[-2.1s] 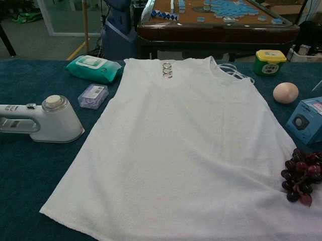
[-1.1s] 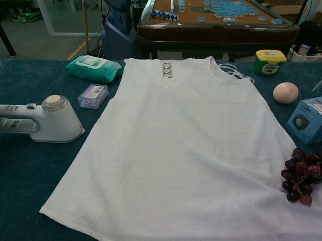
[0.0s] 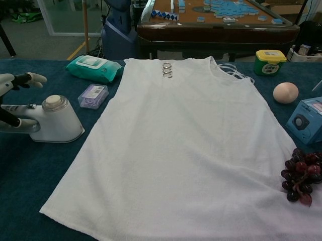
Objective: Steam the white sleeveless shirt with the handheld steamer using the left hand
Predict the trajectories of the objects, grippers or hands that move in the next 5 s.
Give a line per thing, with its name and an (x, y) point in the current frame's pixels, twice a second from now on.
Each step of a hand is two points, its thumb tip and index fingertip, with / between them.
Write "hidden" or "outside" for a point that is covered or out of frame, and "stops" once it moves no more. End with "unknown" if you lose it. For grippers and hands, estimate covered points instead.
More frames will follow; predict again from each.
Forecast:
white handheld steamer: (47, 120) (48, 115) (48, 115) (55, 112) (55, 112) (56, 113) (53, 112) (50, 103) (69, 97) (106, 101) (129, 109)
left robot hand: (37, 123)/(47, 80) (38, 118)/(47, 82) (34, 114)/(46, 79) (43, 110)/(52, 88) (43, 112)/(51, 94) (44, 113)/(51, 95) (41, 114)/(46, 97) (37, 106)/(41, 90) (56, 100)/(60, 81) (93, 101)/(98, 83) (117, 107)/(122, 90)
right robot hand: outside outside outside outside outside outside outside outside (320, 104)/(266, 94) (277, 120)/(228, 117) (239, 147)/(201, 136)

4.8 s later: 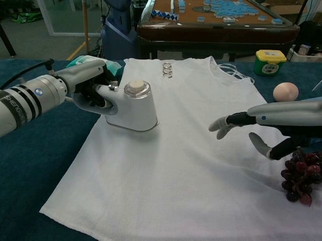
white handheld steamer: (124, 106) (136, 112) (142, 116) (142, 111) (125, 100) (126, 106) (133, 119) (131, 116) (123, 112) (133, 126) (135, 137)
left robot hand: (111, 104)/(117, 87) (125, 110)/(130, 93) (132, 113)/(137, 96) (132, 109)/(137, 92) (116, 100)/(120, 84) (115, 105)/(120, 89) (122, 116)/(127, 100) (120, 115)/(126, 98) (113, 110)/(119, 94) (121, 123)/(129, 106) (122, 133)/(132, 115)
right robot hand: (250, 134)/(209, 129) (222, 166)/(189, 146) (223, 174)/(190, 155) (222, 178)/(189, 159) (221, 177)/(188, 157) (214, 171)/(183, 157) (214, 173)/(183, 160) (216, 171)/(185, 162) (216, 172)/(185, 164) (218, 175)/(185, 167) (220, 178)/(187, 170)

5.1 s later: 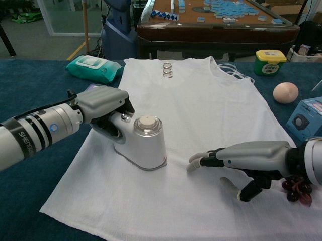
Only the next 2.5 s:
white handheld steamer: (134, 139) (117, 126) (90, 112) (48, 96) (30, 105) (36, 115)
left robot hand: (121, 135)/(132, 117) (105, 123)/(113, 106) (79, 110)/(87, 92) (33, 97)/(41, 78) (16, 107)/(25, 87) (23, 117)/(40, 90)
right robot hand: (220, 178)/(187, 170) (221, 176)/(187, 169) (229, 162)/(193, 147) (270, 128)/(229, 83) (318, 112)/(272, 53) (321, 112)/(279, 52)

